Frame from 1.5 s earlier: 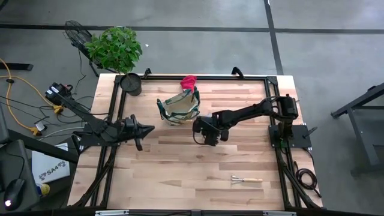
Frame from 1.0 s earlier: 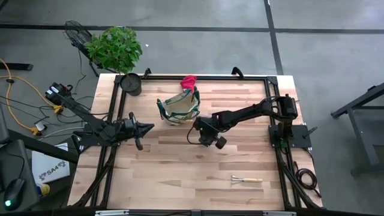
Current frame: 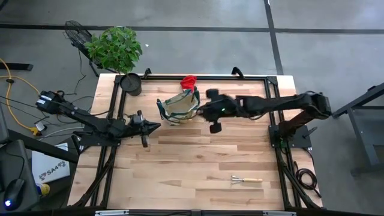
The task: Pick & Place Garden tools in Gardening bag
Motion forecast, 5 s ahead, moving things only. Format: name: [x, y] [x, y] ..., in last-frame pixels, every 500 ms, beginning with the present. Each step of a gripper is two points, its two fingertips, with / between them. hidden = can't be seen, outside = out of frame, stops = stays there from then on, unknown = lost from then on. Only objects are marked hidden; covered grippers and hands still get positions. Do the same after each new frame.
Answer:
robot's left gripper: [161, 125]/[161, 125] [158, 122]/[158, 122] [156, 122]/[156, 122] stops
robot's right gripper: [198, 113]/[198, 111] [212, 99]/[212, 97] [211, 98]/[211, 96] [214, 99]/[215, 97] [210, 103]/[211, 102] [203, 109]/[204, 108] [197, 108]/[198, 106] [194, 98]/[195, 96] [189, 100]/[190, 99] [191, 99]/[192, 98] [193, 99]/[194, 98]

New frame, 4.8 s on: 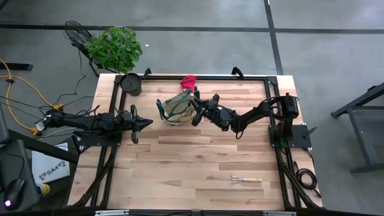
robot's right gripper: [191, 100]/[192, 99] [193, 99]/[194, 98] [192, 100]/[194, 98] [190, 101]/[193, 98] [189, 103]/[193, 99] [190, 104]/[193, 100] [190, 105]/[193, 101] [192, 106]/[197, 98] [193, 108]/[199, 99] [200, 111]/[205, 101] [199, 130]/[198, 119]

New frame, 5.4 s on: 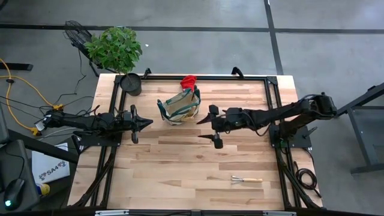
robot's right gripper: [198, 136]/[196, 125] [193, 138]/[192, 126] [185, 137]/[185, 125] [184, 123]/[185, 113] [181, 123]/[180, 115] [180, 118]/[178, 111] [177, 124]/[177, 115] [176, 120]/[176, 109] [175, 118]/[174, 107] [171, 124]/[170, 114] [170, 120]/[170, 110]

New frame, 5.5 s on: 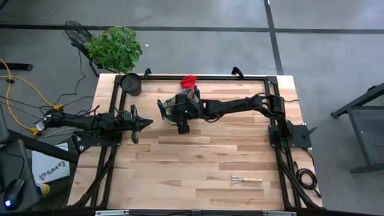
green-trimmed canvas gardening bag: [180, 107] [184, 109] [188, 112] [193, 114] [199, 117] [203, 117] [205, 117] [209, 118] [214, 117] stops
robot's right gripper: [171, 119]/[170, 110] [171, 118]/[171, 114] [176, 125]/[176, 124] [192, 130]/[192, 130] [205, 128]/[205, 128] [213, 129]/[213, 129] [218, 125]/[218, 125] [220, 124]/[220, 124] [222, 126]/[222, 126] stops

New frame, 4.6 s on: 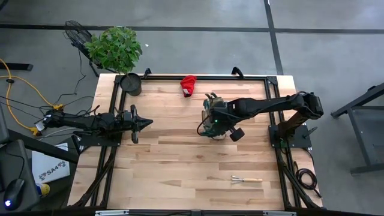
green-trimmed canvas gardening bag: [215, 117] [216, 118] [218, 120] [218, 120] [219, 120] [220, 120] [221, 121] [223, 121] stops
robot's left gripper: [153, 122]/[153, 122] [153, 121]/[153, 121] [153, 121]/[153, 121] [154, 121]/[154, 121] [159, 121]/[159, 121] [177, 123]/[177, 123] [189, 123]/[189, 123] [189, 123]/[189, 123] [184, 121]/[184, 121] stops
robot's right gripper: [221, 125]/[221, 125] [224, 127]/[224, 127] [225, 130]/[224, 130] [225, 131]/[224, 131] [225, 130]/[224, 129] [226, 134]/[223, 126] [226, 132]/[223, 124] [214, 109]/[218, 101] [213, 105]/[218, 101] [211, 111]/[218, 107] [212, 109]/[218, 105]

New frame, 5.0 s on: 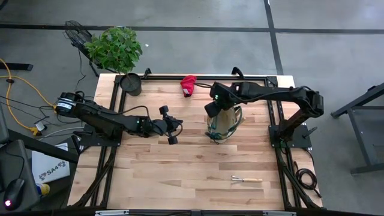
green-trimmed canvas gardening bag: [224, 122] [224, 122] [224, 122] [224, 122] [223, 123] [217, 126] [215, 130] [216, 133] stops
robot's right gripper: [212, 109]/[218, 105] [210, 111]/[217, 108] [210, 109]/[216, 106] [211, 115]/[214, 113] [211, 118]/[212, 117] [207, 123]/[207, 123] [209, 135]/[209, 135] [211, 140]/[211, 140] [212, 144]/[212, 144] [213, 145]/[212, 144] [215, 147]/[210, 140]

